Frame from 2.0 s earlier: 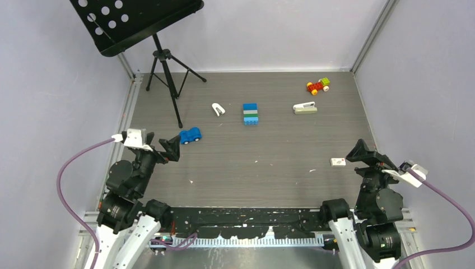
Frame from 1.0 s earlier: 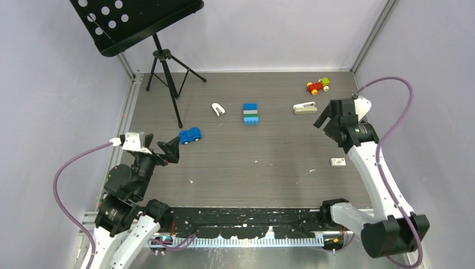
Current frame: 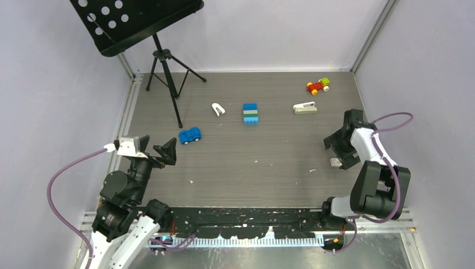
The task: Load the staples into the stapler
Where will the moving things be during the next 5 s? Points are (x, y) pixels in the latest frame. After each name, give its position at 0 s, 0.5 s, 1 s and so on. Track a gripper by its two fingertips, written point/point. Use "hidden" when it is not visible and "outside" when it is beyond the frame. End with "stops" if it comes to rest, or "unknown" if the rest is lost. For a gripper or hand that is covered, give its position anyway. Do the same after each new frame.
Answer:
small white staple box: (338, 162) (338, 162) (337, 162) (336, 161) (315, 160) (277, 168) (238, 175) stops
robot's left gripper: (150, 135)/(176, 137) (150, 135)/(176, 137) (150, 135)/(176, 137) (151, 135)/(176, 137) (151, 135)/(177, 137) (152, 135)/(177, 137) (154, 135)/(179, 137) (157, 134)/(183, 137) (161, 134)/(186, 137) (181, 151)/(201, 149) (201, 175)/(216, 168)
robot's right gripper: (328, 150)/(341, 168) (331, 154)/(340, 169) (333, 158)/(338, 167) (333, 159)/(337, 166) (310, 156)/(316, 160) (265, 159)/(273, 158) (234, 177)/(240, 172) (233, 181)/(243, 170) (244, 177)/(254, 166) (245, 173)/(259, 165) (251, 162)/(266, 159)

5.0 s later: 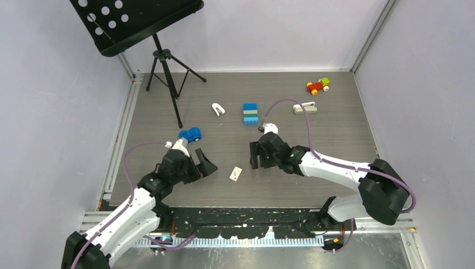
robot's left gripper: (200, 174)/(216, 167) (204, 176)/(218, 168) (206, 179)/(220, 171) (205, 178)/(220, 171) (205, 178)/(220, 172) (208, 178)/(223, 174) (213, 179)/(227, 175) (218, 176)/(235, 177) (221, 172)/(237, 179) (224, 173)/(236, 181) (230, 173)/(237, 180)
robot's right gripper: (251, 162)/(267, 159) (240, 165)/(254, 162) (232, 168)/(245, 165) (229, 168)/(241, 166) (229, 171)/(239, 169) (231, 172)/(240, 172) (237, 169)/(247, 168) (243, 167)/(254, 165) (246, 165)/(259, 164) (241, 165)/(252, 166) (236, 166)/(245, 169)

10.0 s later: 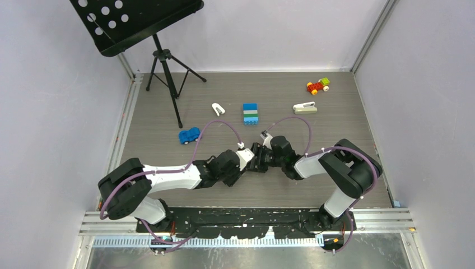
robot's right gripper: (238, 166)/(244, 168) (236, 166)/(242, 168) (234, 167)/(239, 170) (234, 167)/(239, 170) (236, 169)/(242, 171) (239, 169)/(245, 171) (241, 168)/(248, 170) (246, 169)/(254, 170) (245, 172)/(255, 172) (248, 170)/(258, 171) (254, 168)/(264, 170)

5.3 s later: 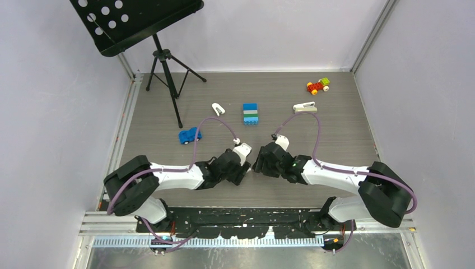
robot's right gripper: (254, 167)/(264, 170) (249, 166)/(259, 170) (249, 164)/(257, 168) (247, 164)/(252, 166) (246, 165)/(249, 166) (246, 164)/(247, 165) (247, 164)/(248, 165) (247, 165)/(247, 165) (249, 164)/(250, 164) stops

